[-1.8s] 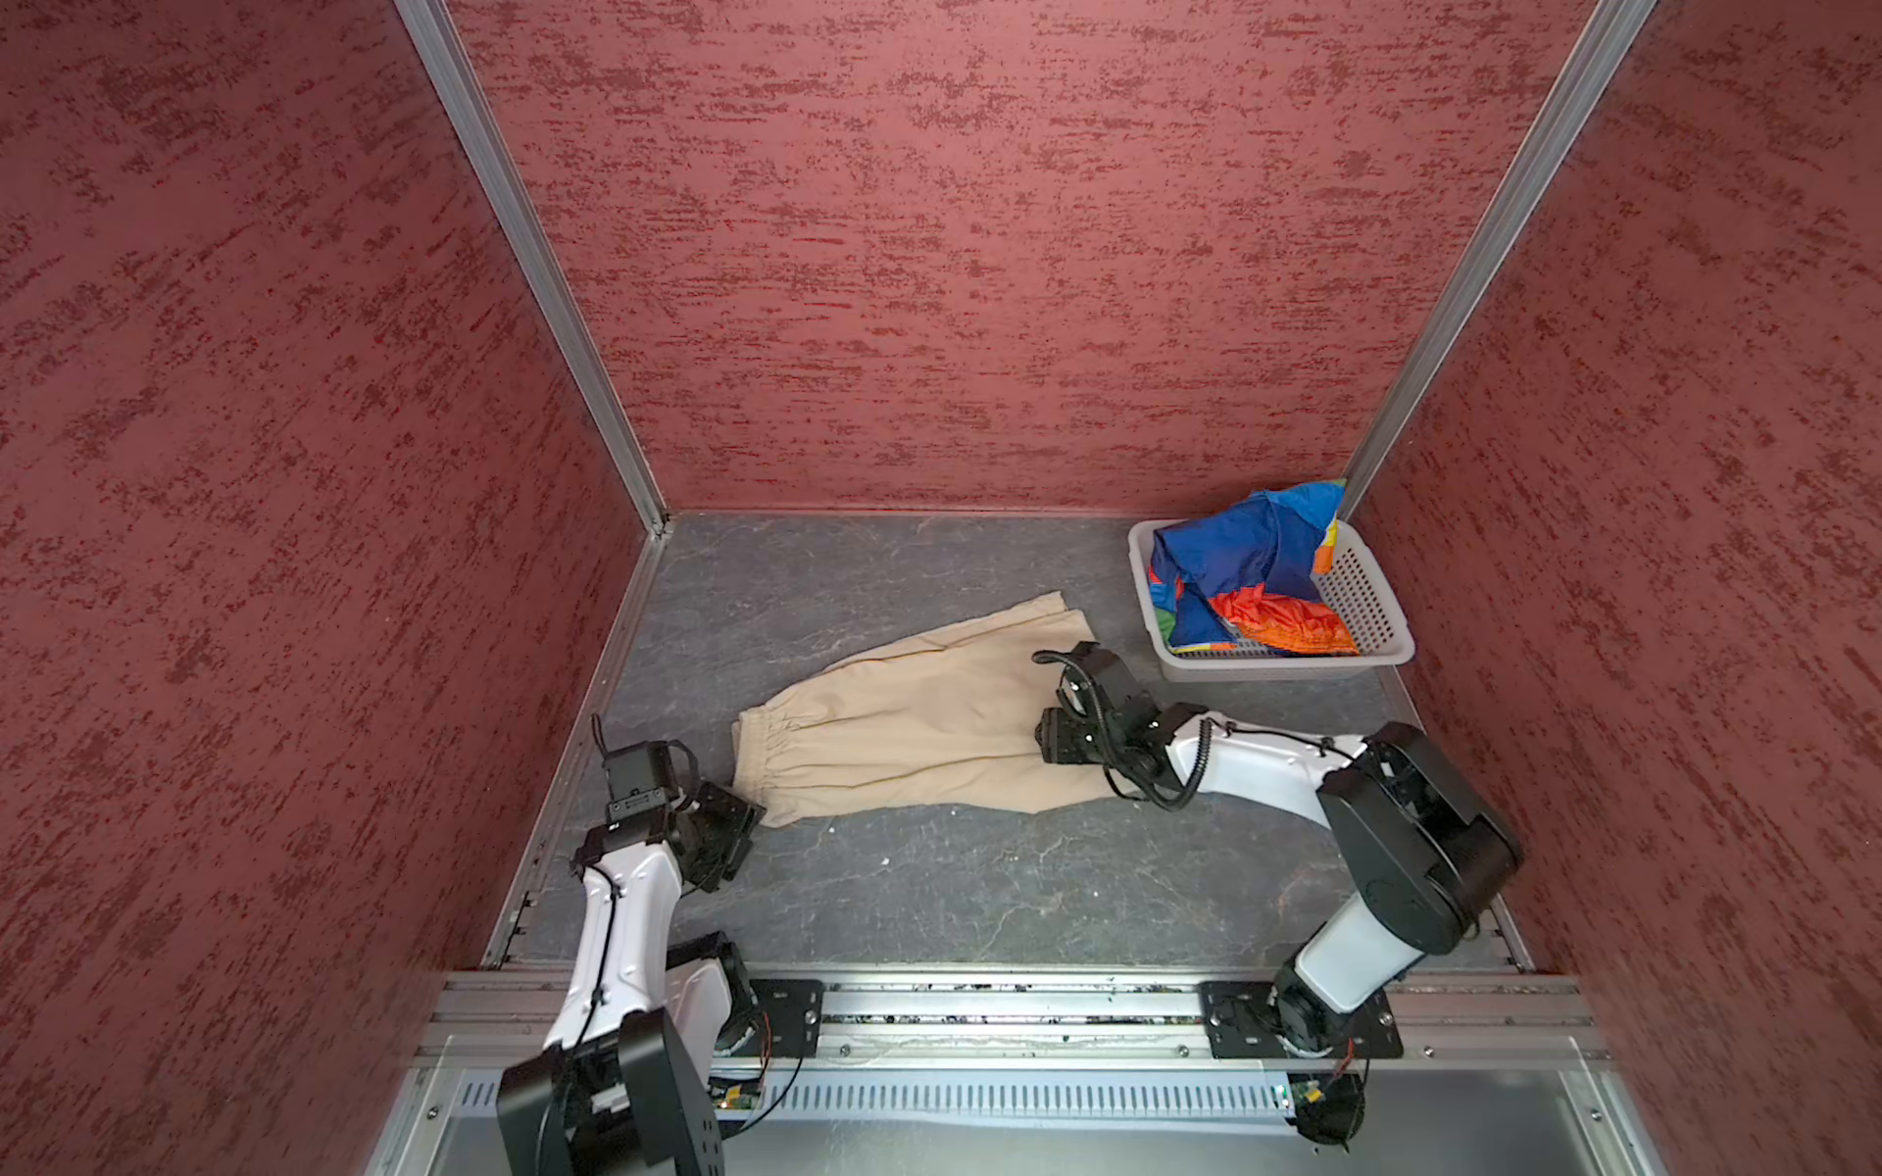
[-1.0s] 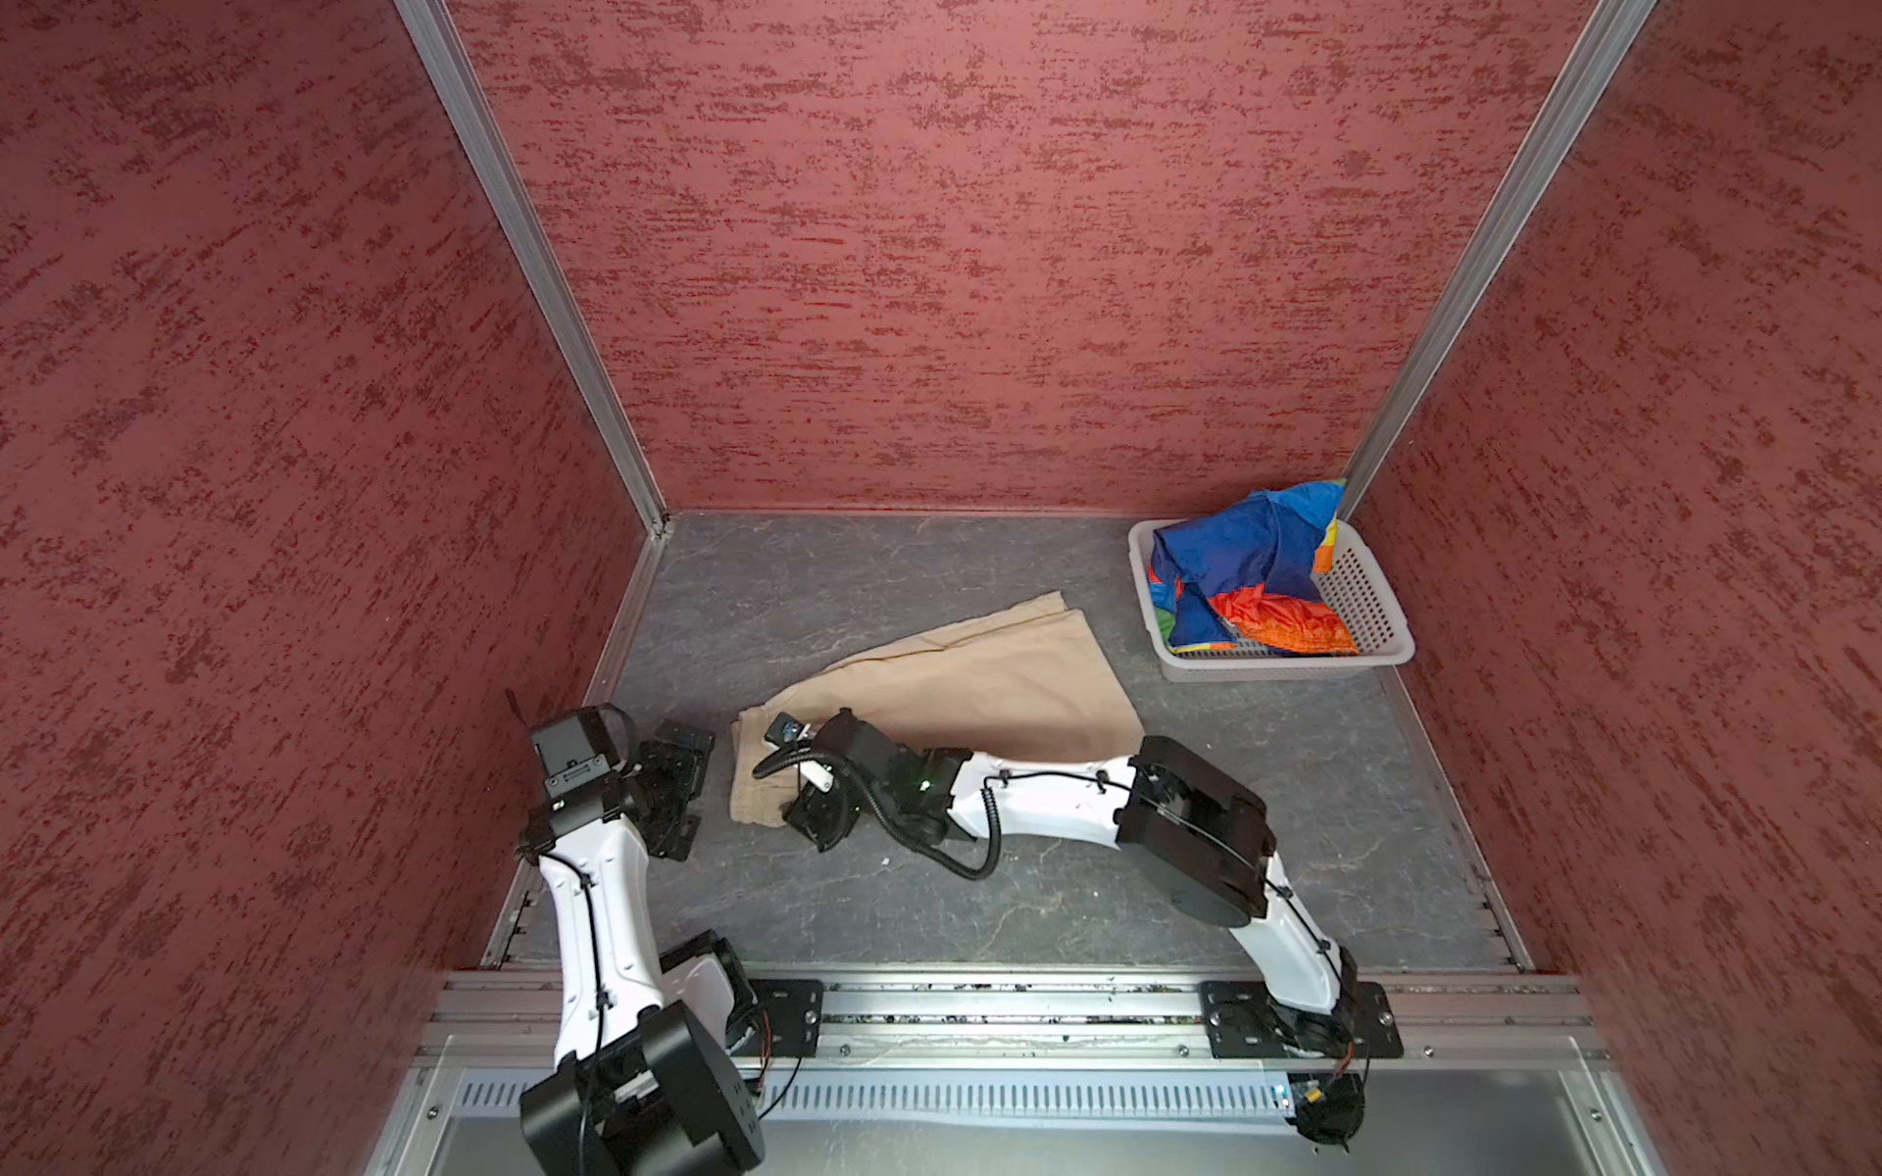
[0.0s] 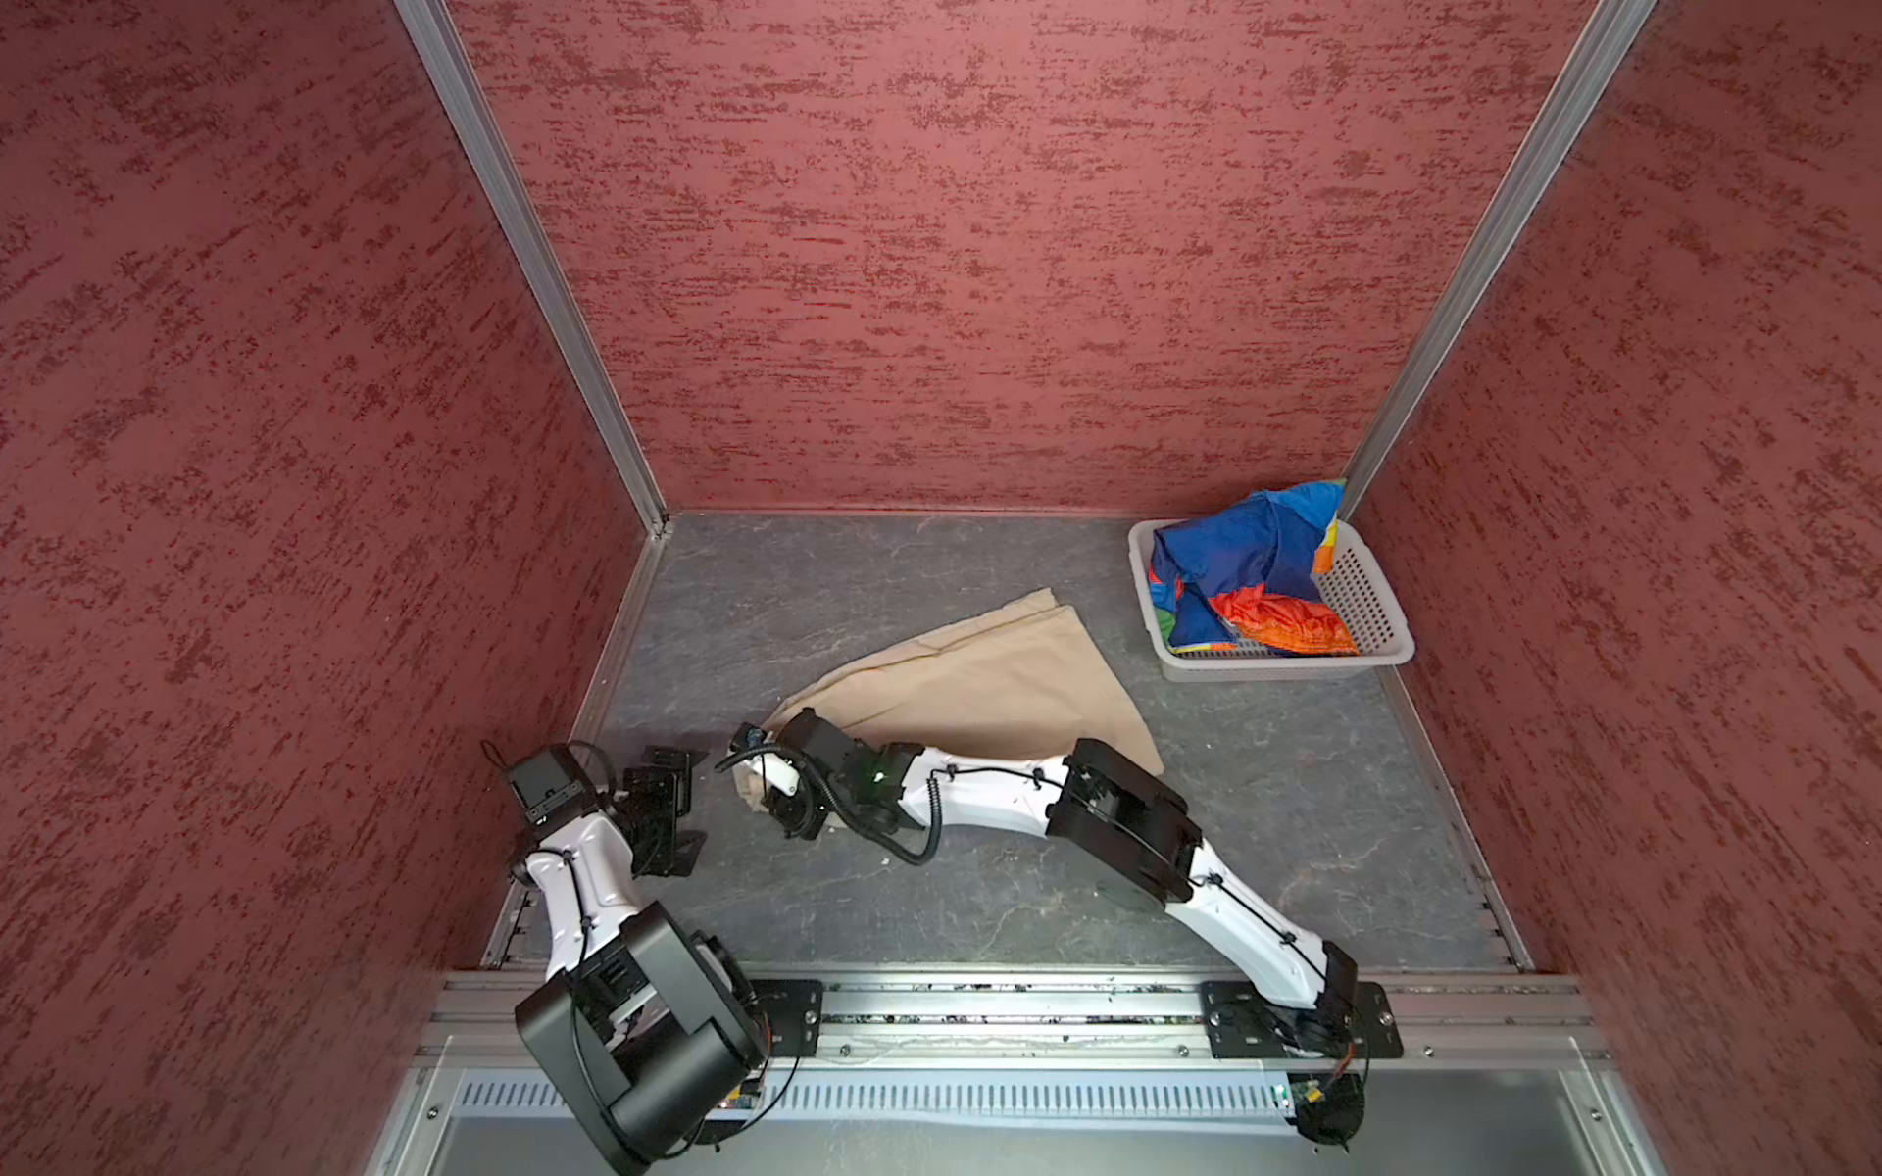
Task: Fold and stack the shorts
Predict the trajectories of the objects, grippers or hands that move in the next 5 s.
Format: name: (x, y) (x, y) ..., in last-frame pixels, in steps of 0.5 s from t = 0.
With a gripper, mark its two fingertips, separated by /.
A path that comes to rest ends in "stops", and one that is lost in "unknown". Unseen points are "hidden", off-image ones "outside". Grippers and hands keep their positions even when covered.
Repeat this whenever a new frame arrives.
beige shorts: (959, 709) (970, 705) (980, 703) (982, 703) (978, 711) (969, 729) (942, 747) (919, 760) (915, 761) (927, 765) (962, 769)
robot's left gripper: (704, 831)/(706, 755) (757, 830)/(757, 759) (790, 806)/(794, 737) (794, 788)/(797, 754) (797, 771)/(798, 765) (769, 721)/(771, 716) (760, 715)/(763, 710) (741, 693)/(745, 689) (741, 665)/(746, 661) (823, 667)/(828, 663) (942, 709)/(947, 706)
robot's right gripper: (769, 796)/(780, 778) (802, 779)/(805, 775) (807, 781)/(810, 778) (802, 798)/(814, 783) (810, 802)/(838, 771) (924, 703)/(925, 702) (871, 749)/(872, 749) (898, 742)/(908, 739) (1030, 795)/(1030, 795) (1041, 827)/(1041, 827) (1046, 831)/(1046, 831)

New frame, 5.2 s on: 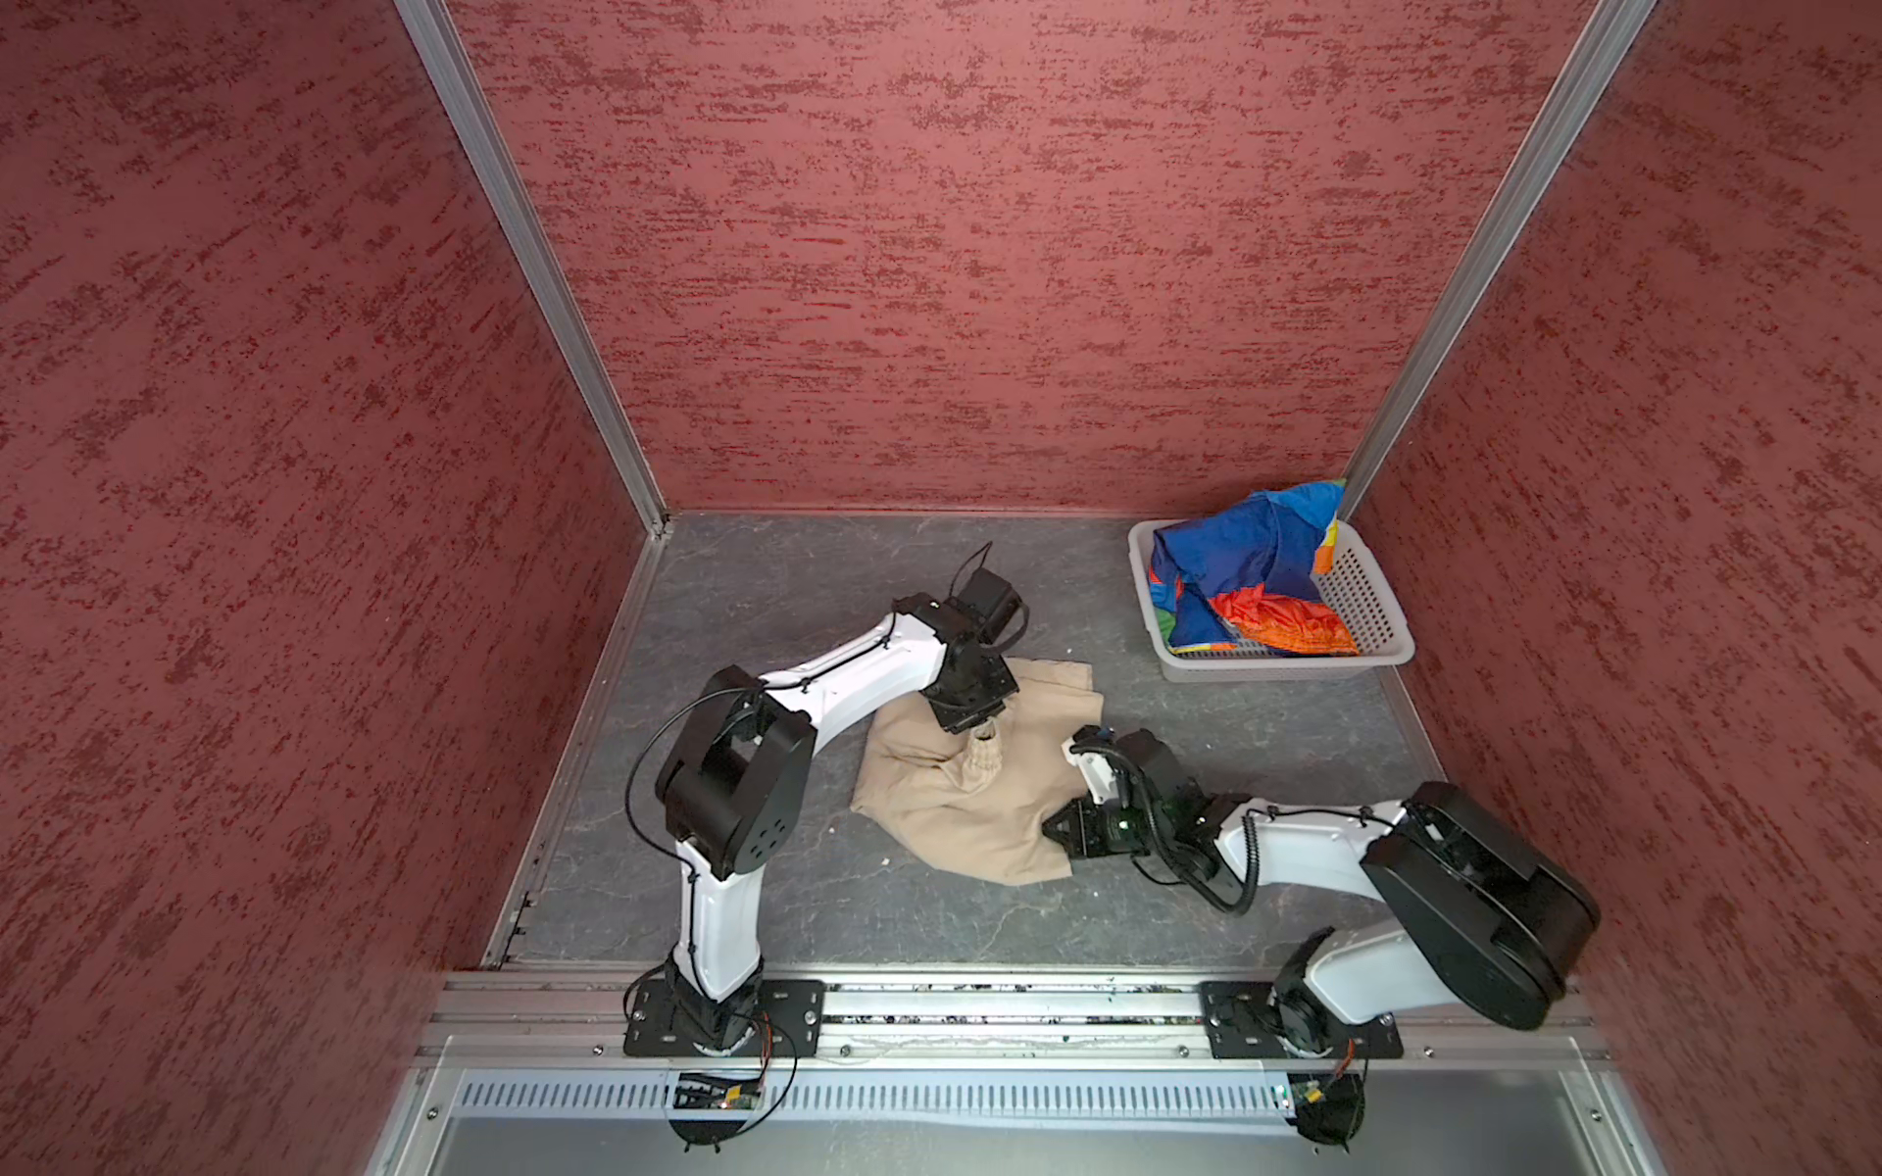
beige shorts: (979, 770) (1001, 763) (1010, 773) (999, 775) (968, 770) (966, 769) (986, 772) (1003, 773) (1006, 759) (1023, 764) (1024, 764)
robot's left gripper: (988, 716)/(992, 714) (947, 654)/(952, 651) (897, 647)/(902, 643) (894, 641)/(899, 637) (894, 656)/(899, 652) (943, 692)/(948, 689) (1006, 734)/(1046, 709) (1068, 710)/(1100, 680) (927, 662)/(957, 625) (880, 726)/(917, 692) (892, 768)/(928, 738)
robot's right gripper: (1045, 830)/(1045, 830) (1069, 792)/(1069, 792) (983, 753)/(983, 753) (910, 731)/(910, 731) (911, 733)/(911, 733) (1062, 686)/(1062, 686) (1107, 737)/(1108, 737) (1106, 754)/(1107, 754) (1020, 750)/(1021, 750) (1057, 777)/(1060, 777) (1059, 720)/(1068, 719)

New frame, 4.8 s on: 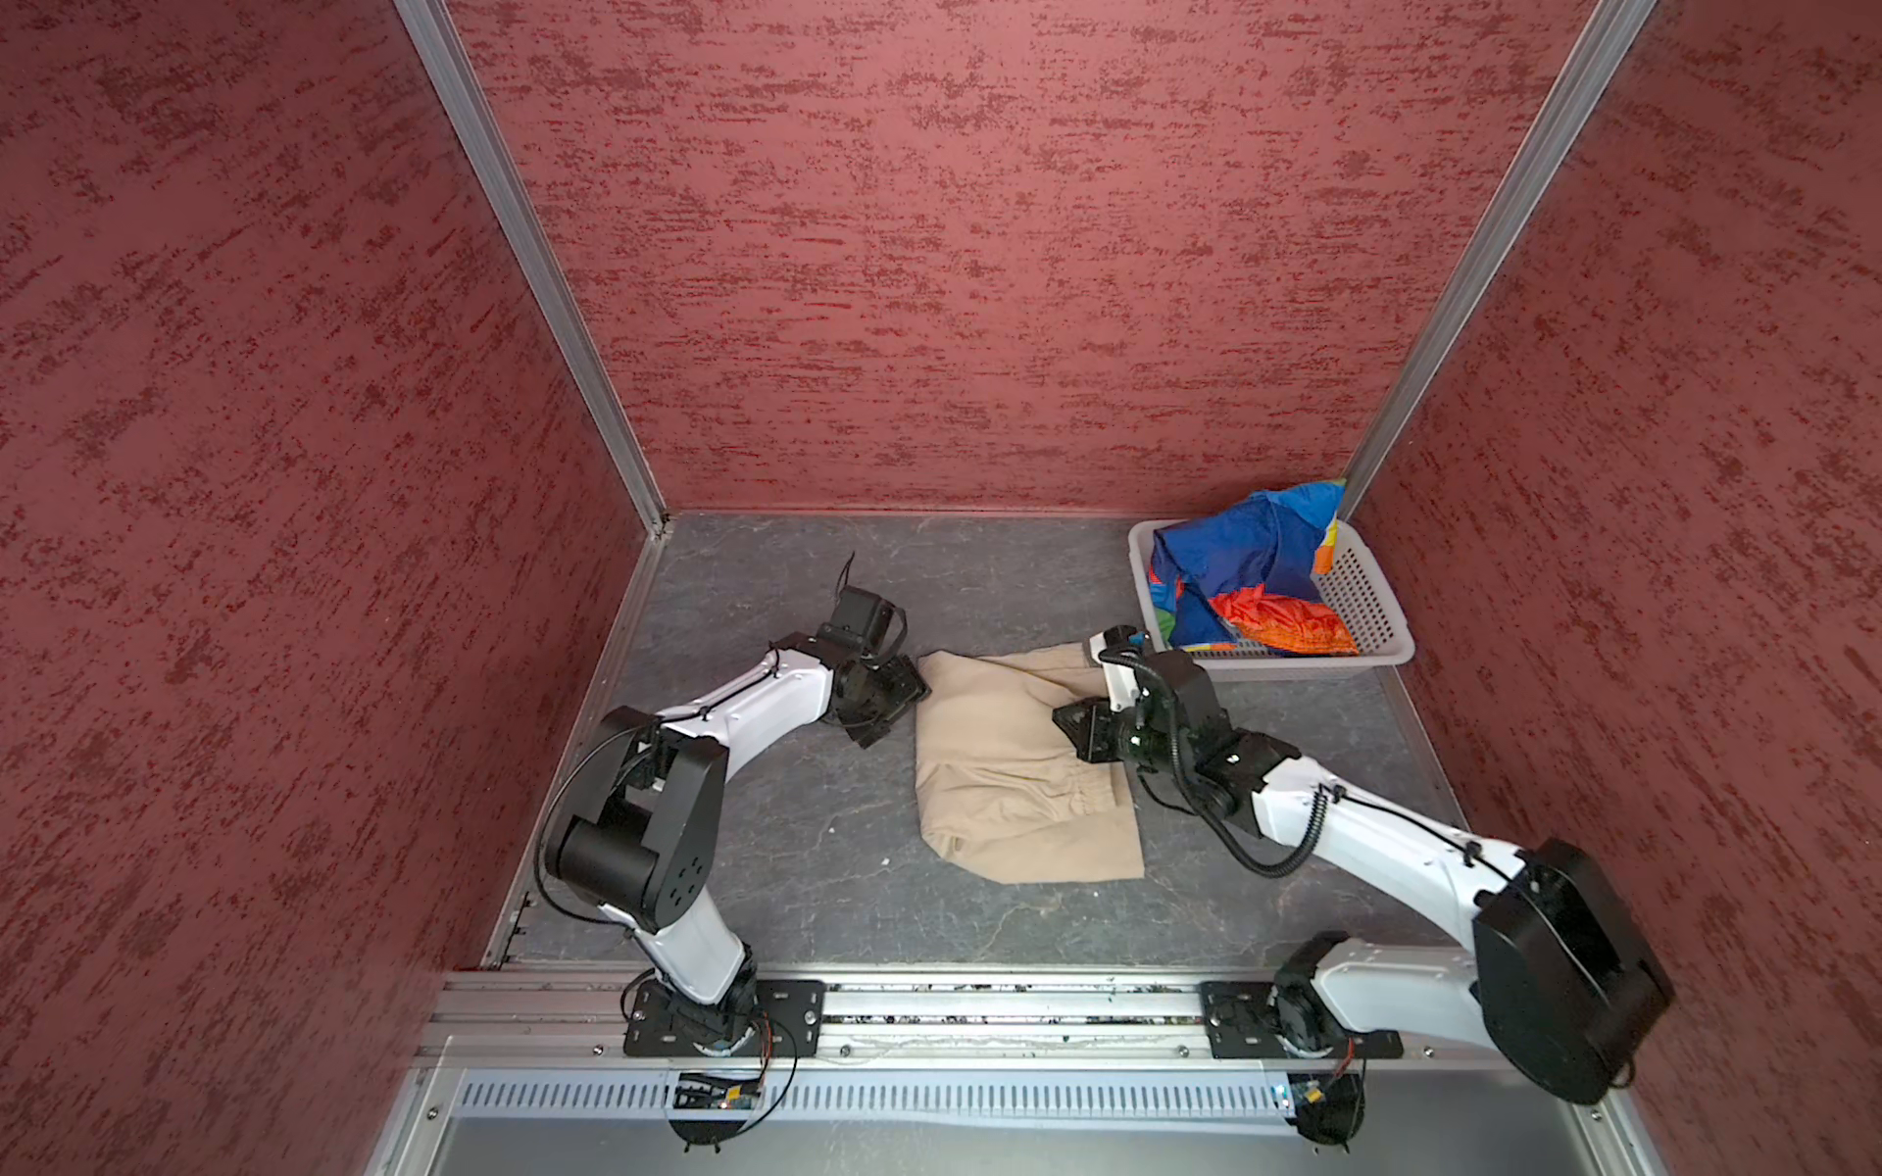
beige shorts: (1023, 764) (1025, 764) (987, 742) (881, 681) (801, 639) (781, 634) (761, 628) stops
rainbow striped shorts: (1250, 576) (1250, 576) (1250, 576) (1250, 576) (1250, 576) (1250, 576) (1250, 576) (1250, 576) (1250, 578) (1200, 440) (1117, 474)
robot's left gripper: (890, 727)/(927, 695) (909, 797)/(945, 770) (915, 759)/(916, 758) (795, 652)/(796, 651) (689, 636)/(690, 635) (671, 636)/(672, 634) (649, 659)/(664, 636) (674, 642)/(698, 604) (776, 754)/(820, 712) (817, 750)/(864, 707) (828, 734)/(877, 693)
robot's right gripper: (1053, 716)/(1060, 715) (1061, 725)/(1070, 725) (1070, 742)/(1081, 742) (1077, 744)/(1089, 743) (1067, 753)/(1078, 752) (1055, 748)/(1065, 748) (1089, 711)/(1102, 712) (1183, 561)/(1245, 583) (1212, 513)/(1270, 539) (1217, 426)/(1219, 426) (1181, 412)/(1183, 412)

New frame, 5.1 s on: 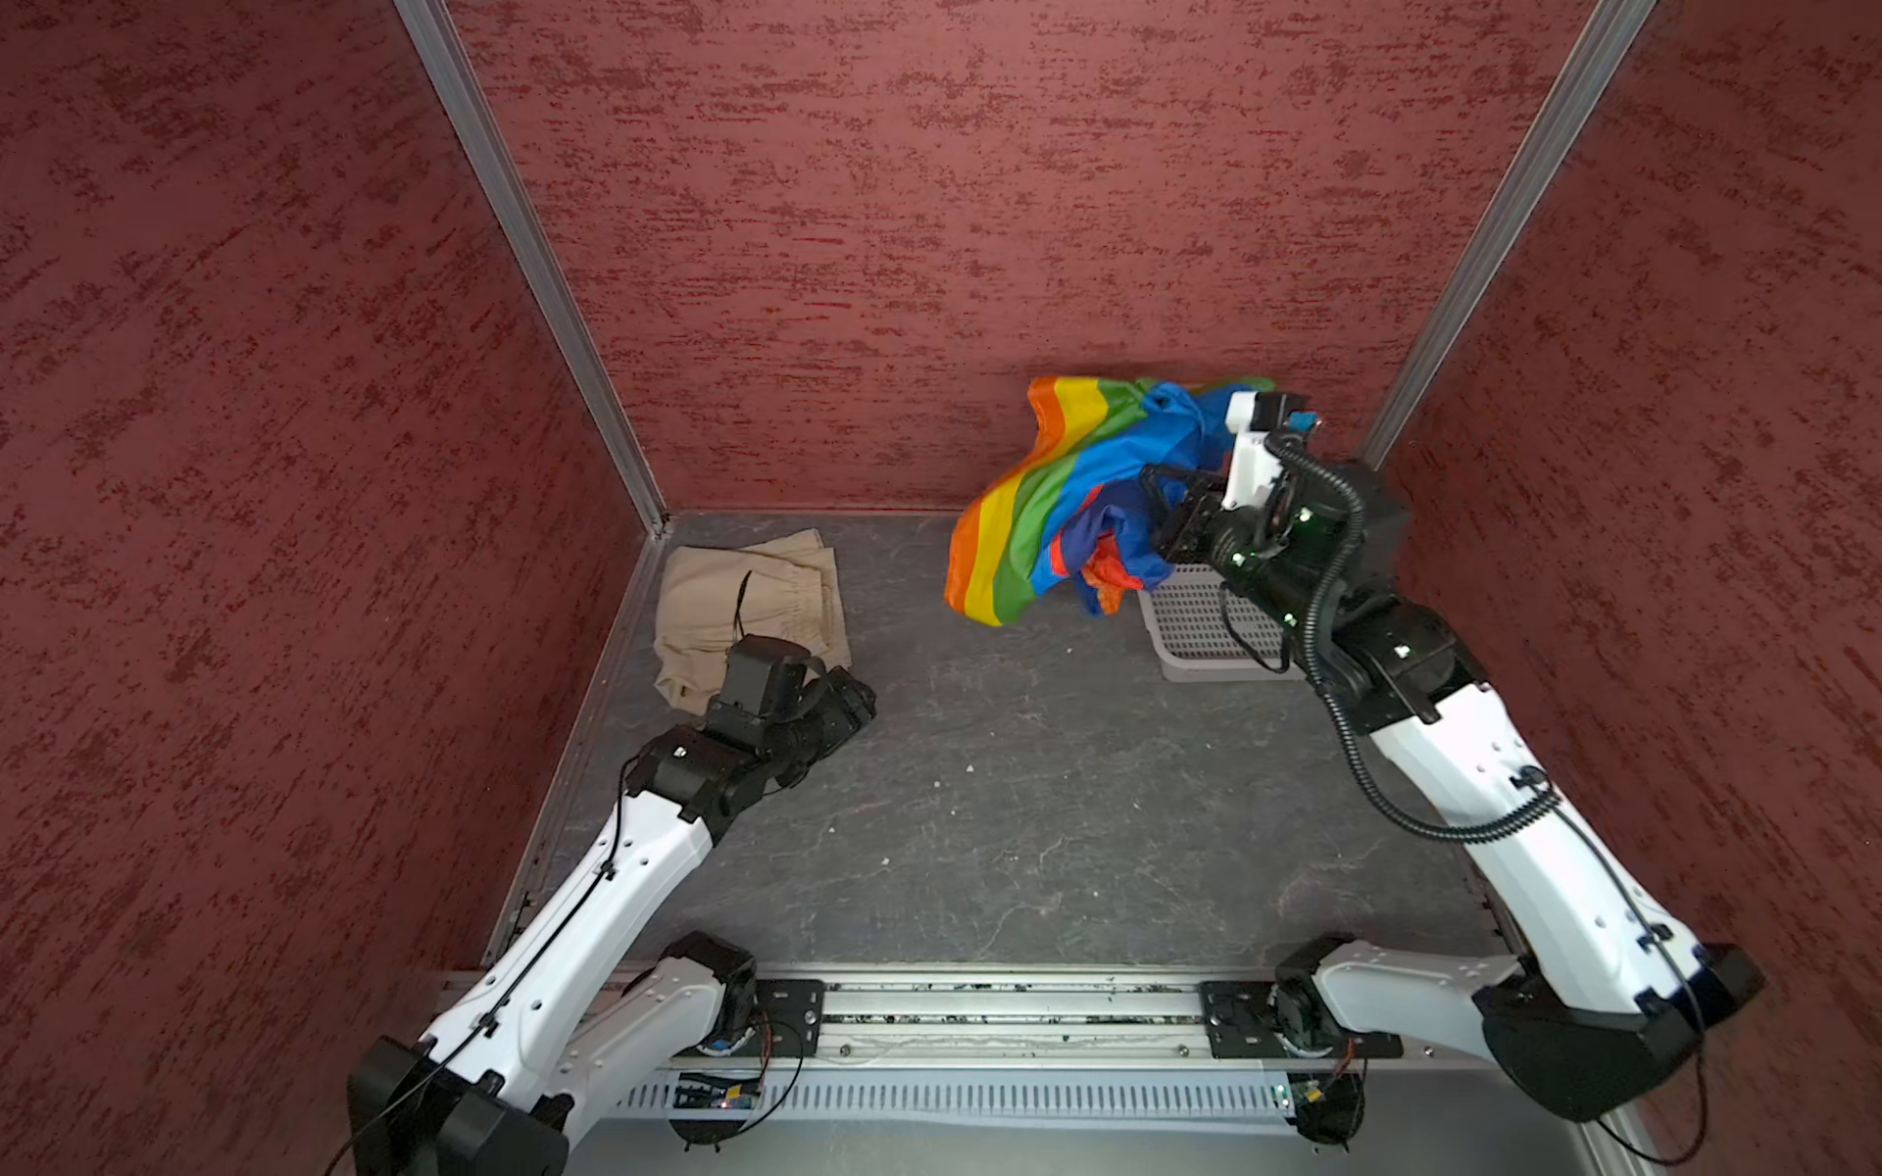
rainbow striped shorts: (1100, 491) (1019, 625) (970, 706) (968, 695) (965, 684) (1011, 630) (1075, 613) (1070, 591) (1051, 574) (1045, 590) (1038, 597)
robot's left gripper: (822, 737)/(871, 694) (831, 718)/(881, 672) (941, 708)/(990, 685) (987, 756)/(1027, 744) (978, 746)/(1016, 731) (965, 590)/(1021, 573) (1021, 620)/(1087, 632) (988, 600)/(1061, 616) (899, 606)/(968, 603) (980, 677)/(1062, 702) (1036, 675)/(1111, 695)
robot's right gripper: (1146, 469)/(1148, 469) (1038, 566)/(1093, 574) (1111, 714)/(1147, 718) (1094, 809)/(1134, 817) (1091, 811)/(1092, 811) (1087, 480)/(1087, 480) (1100, 410)/(1100, 410) (1100, 414)/(1101, 414) (1121, 420)/(1121, 420) (1095, 421)/(1096, 421) (1114, 418)/(1115, 418)

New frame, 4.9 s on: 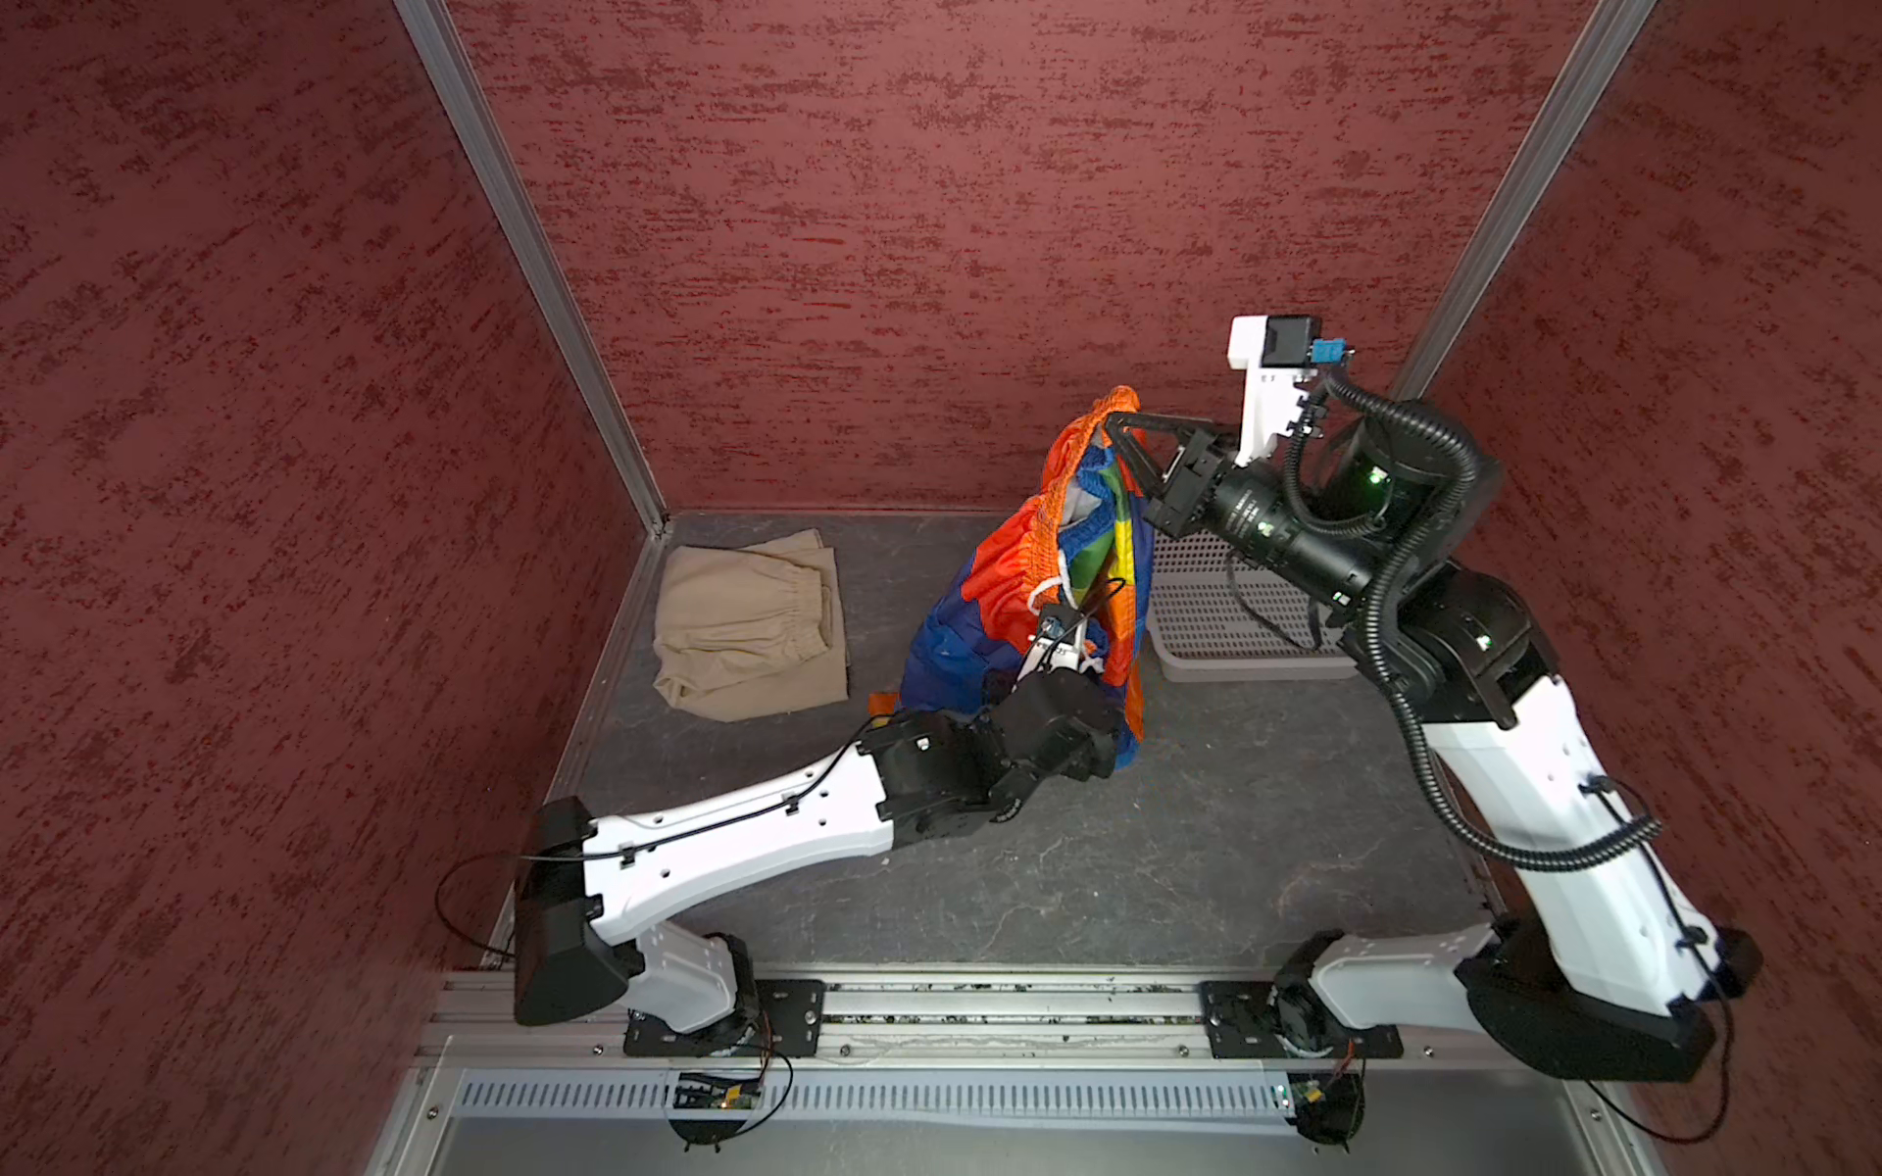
rainbow striped shorts: (1038, 600) (1035, 585) (1047, 590) (1015, 596) (1060, 566) (1040, 606) (987, 669) (911, 734) (903, 738) stops
robot's left gripper: (1037, 682)/(1114, 705) (1053, 654)/(1084, 661) (963, 654)/(965, 654) (846, 614)/(848, 613) (868, 471)/(870, 470) (1010, 544)/(1012, 544) (873, 626)/(874, 625) (767, 673)/(768, 671) (762, 671)/(762, 670) (750, 653)/(750, 652) (749, 662)/(749, 661)
robot's right gripper: (1111, 418)/(1112, 418) (1121, 414)/(1121, 414) (1125, 399)/(1125, 399) (1134, 396)/(1134, 396) (1319, 336)/(1320, 336) (1329, 256)/(1330, 256) (968, 406)/(968, 406) (901, 491)/(963, 474) (1007, 660)/(1069, 636) (935, 993)/(971, 918) (883, 1011)/(920, 940)

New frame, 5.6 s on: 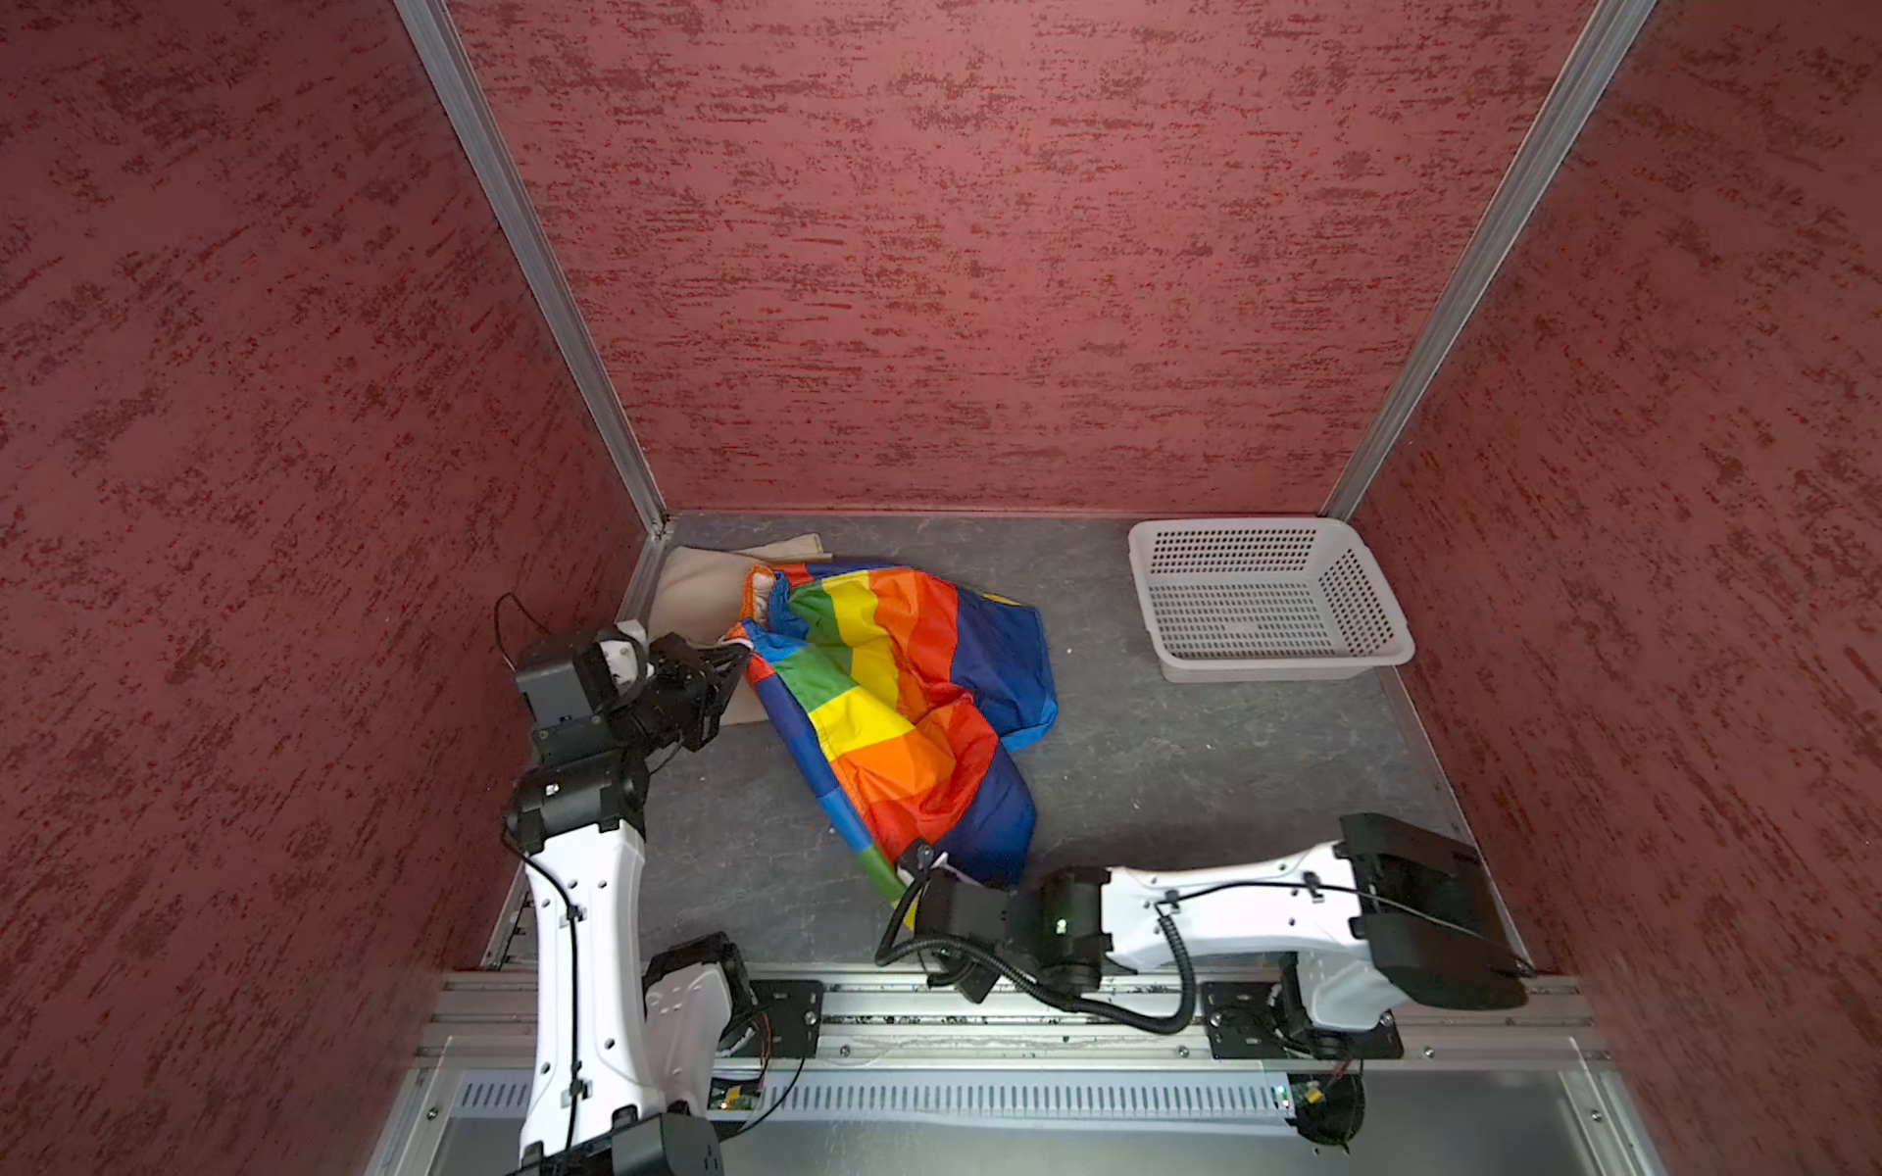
rainbow striped shorts: (897, 714) (917, 673) (997, 617) (985, 459) (1006, 403) (1002, 542) (1000, 636) (1002, 650) (1004, 643) (999, 626) (994, 610)
robot's left gripper: (745, 649)/(745, 648) (759, 674)/(759, 673) (828, 536)/(828, 534) (822, 308)/(822, 307) (814, 274)/(814, 272) (754, 382)/(754, 381) (768, 575)/(769, 574) (736, 666)/(763, 616) (916, 726)/(957, 708) (957, 725)/(986, 712) (960, 698)/(962, 697)
robot's right gripper: (948, 934)/(948, 934) (1108, 771)/(1108, 771) (1211, 542)/(1211, 542) (1229, 313)/(1229, 313) (1238, 254)/(1238, 254) (1277, 445)/(1277, 445) (1173, 615)/(1173, 615) (1180, 674)/(1180, 674) stops

